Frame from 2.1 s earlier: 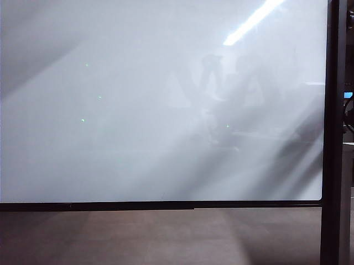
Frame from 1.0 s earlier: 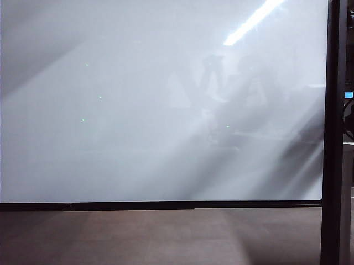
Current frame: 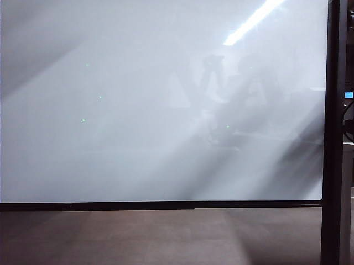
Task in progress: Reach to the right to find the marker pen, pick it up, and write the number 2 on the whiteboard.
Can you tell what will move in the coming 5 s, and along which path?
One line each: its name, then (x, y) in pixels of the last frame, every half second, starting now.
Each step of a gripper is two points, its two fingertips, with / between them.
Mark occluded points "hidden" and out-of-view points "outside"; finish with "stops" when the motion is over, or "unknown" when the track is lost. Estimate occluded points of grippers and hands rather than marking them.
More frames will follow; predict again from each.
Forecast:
marker pen: (350, 124) (350, 124) (350, 124) (349, 123) (349, 121) (349, 118) (350, 113) hidden hidden hidden hidden

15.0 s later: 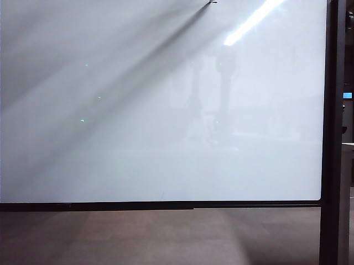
marker pen: (212, 1) (214, 1) (219, 1) (226, 1) (229, 1) (230, 1) (233, 1) (236, 2) (238, 3) (240, 5) (235, 4)

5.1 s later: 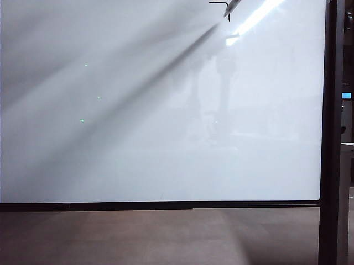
marker pen: (234, 4) (227, 6) (225, 5) (226, 5) (228, 6) (228, 6) (230, 6) (233, 5) (236, 5) (240, 5) (243, 5)
right gripper: outside outside outside outside outside (229, 1)/(239, 2) (230, 2)/(240, 2) (232, 2)/(242, 2) (234, 2)/(244, 2) (239, 2)/(249, 2) (242, 2)/(252, 2)

